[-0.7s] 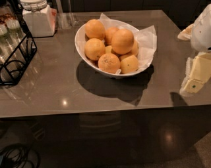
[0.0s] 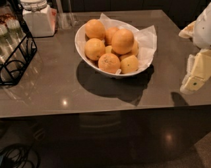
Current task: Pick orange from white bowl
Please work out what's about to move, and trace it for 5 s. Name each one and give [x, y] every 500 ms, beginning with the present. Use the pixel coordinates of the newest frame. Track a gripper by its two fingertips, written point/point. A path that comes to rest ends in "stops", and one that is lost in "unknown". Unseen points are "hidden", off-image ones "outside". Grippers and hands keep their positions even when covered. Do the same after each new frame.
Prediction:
robot gripper: [186, 92]/[180, 35] [154, 73]/[147, 26] [123, 55]/[114, 17] [120, 52]/[112, 16] [115, 45]/[109, 14] [115, 45]/[110, 15] [115, 45]/[111, 16] [123, 48]/[122, 19] [126, 56]/[125, 29] [123, 55]/[123, 28] [121, 54]/[122, 29]

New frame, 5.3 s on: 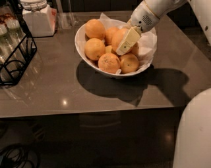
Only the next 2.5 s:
large orange: [123, 41] [123, 41] [122, 40] [123, 39] [127, 35] [135, 36]
robot gripper: [119, 53]/[121, 29] [118, 50]/[120, 31] [118, 49]/[120, 30] [119, 48]/[121, 29] [123, 47]/[124, 25] [131, 49]/[130, 25]

